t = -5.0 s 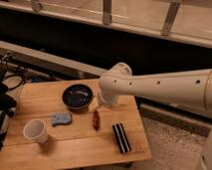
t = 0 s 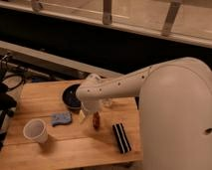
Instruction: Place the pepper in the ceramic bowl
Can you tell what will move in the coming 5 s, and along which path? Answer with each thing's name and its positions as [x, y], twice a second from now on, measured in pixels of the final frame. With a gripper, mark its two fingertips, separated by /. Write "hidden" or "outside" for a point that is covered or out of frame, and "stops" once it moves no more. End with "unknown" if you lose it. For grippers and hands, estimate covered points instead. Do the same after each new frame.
robot's right gripper: [81, 123]/[100, 111] [80, 123]/[99, 112] [80, 124]/[99, 112] [80, 125]/[98, 113] [79, 126]/[97, 113] [78, 127]/[96, 114] [78, 127]/[95, 115] [88, 124]/[105, 114] [84, 128]/[105, 115] [84, 129]/[104, 116] [87, 129]/[101, 120]

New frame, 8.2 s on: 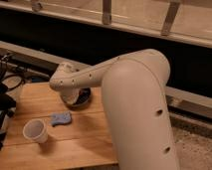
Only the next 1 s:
robot's right gripper: [69, 104]/[74, 100] [68, 105]/[74, 100] [59, 99]/[78, 86]

